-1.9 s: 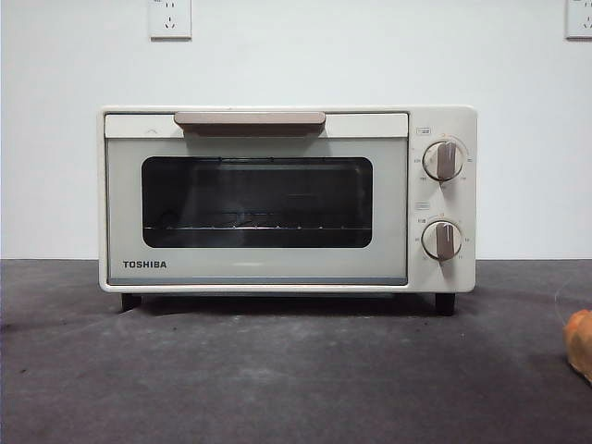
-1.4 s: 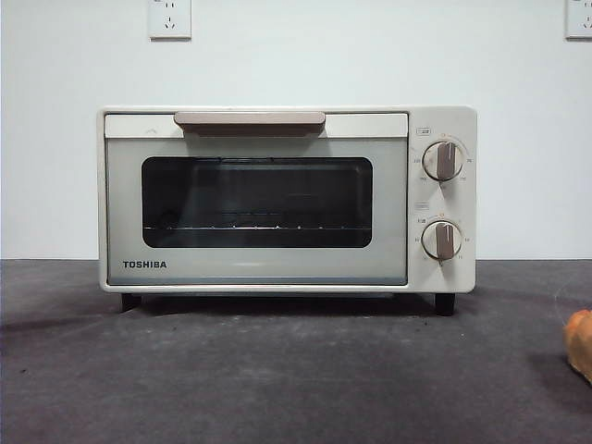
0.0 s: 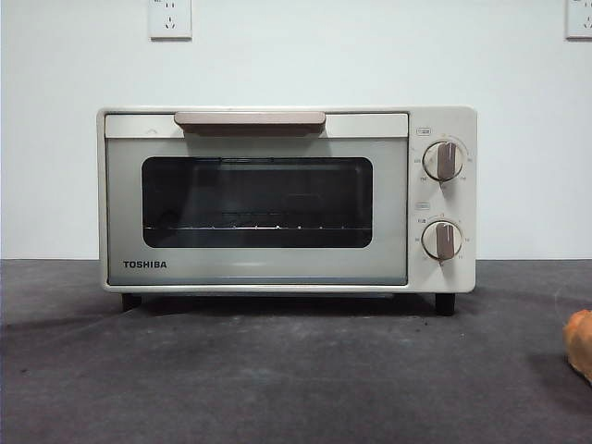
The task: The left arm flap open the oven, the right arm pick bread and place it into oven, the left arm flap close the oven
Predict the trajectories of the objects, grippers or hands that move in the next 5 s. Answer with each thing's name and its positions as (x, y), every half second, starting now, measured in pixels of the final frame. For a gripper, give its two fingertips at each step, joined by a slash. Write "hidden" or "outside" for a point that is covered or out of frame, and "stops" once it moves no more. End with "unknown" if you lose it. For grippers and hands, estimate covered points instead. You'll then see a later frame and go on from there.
golden bread loaf: (583, 345) (583, 345) (583, 345) (582, 339) (580, 287) (584, 53) hidden hidden hidden hidden hidden
oven door with glass window and brown handle: (256, 198) (256, 198) (256, 198) (256, 198) (256, 198) (256, 198) (256, 198) (256, 198) (252, 200) (244, 215) (238, 247)
left gripper: outside outside outside outside outside (156, 53)/(165, 43) (226, 95)/(232, 88) (237, 115)/(244, 110) (242, 130)/(250, 123) (228, 179)/(237, 169) (194, 252)/(203, 241)
right gripper: outside outside outside (569, 300)/(590, 308) (590, 324)/(590, 324) outside outside outside outside outside outside

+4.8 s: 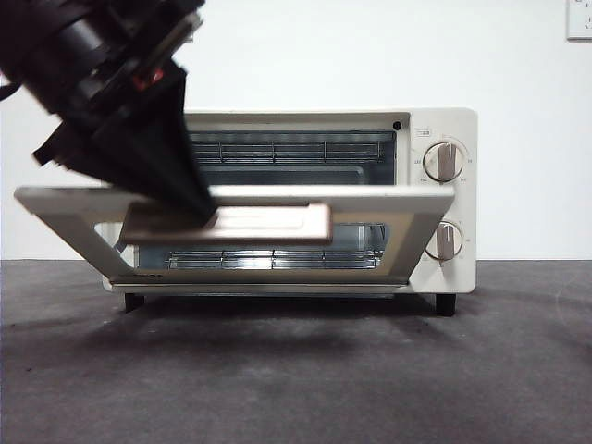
golden bread loaf: hidden hidden hidden (519, 31) (346, 136) (310, 180) (317, 195) (314, 206) (318, 212) stops
oven door with glass window and brown handle: (240, 232) (235, 275) (235, 319) stops
left gripper: (205, 223)/(215, 212) (179, 292)/(188, 280) (168, 272)/(177, 260) (148, 141)/(159, 128) outside outside outside outside outside outside (64, 146)/(79, 137)
right gripper: outside outside outside outside (316, 129)/(344, 148) (311, 159)/(335, 177) (310, 173)/(342, 194) (292, 174)/(347, 209) (296, 153)/(358, 192) (337, 89)/(414, 134) (490, 0)/(555, 14)

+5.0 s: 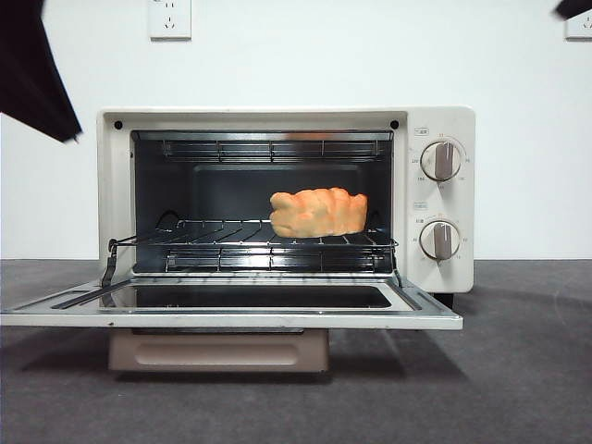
golden bread loaf: (319, 213) (319, 213) (319, 213) (319, 213) (320, 212) (320, 206) (320, 198) (319, 200) (319, 205) stops
oven door with glass window and brown handle: (235, 316) (235, 316) (235, 316) (235, 316) (235, 314) (236, 283) (242, 226) (252, 198) stops
left gripper: (66, 142)/(80, 132) (27, 252)/(36, 243) outside outside (5, 349)/(12, 339) (24, 313)/(32, 304) (61, 229)/(66, 223) (90, 152)/(93, 148) (99, 94)/(102, 89) (100, 54)/(102, 49) outside

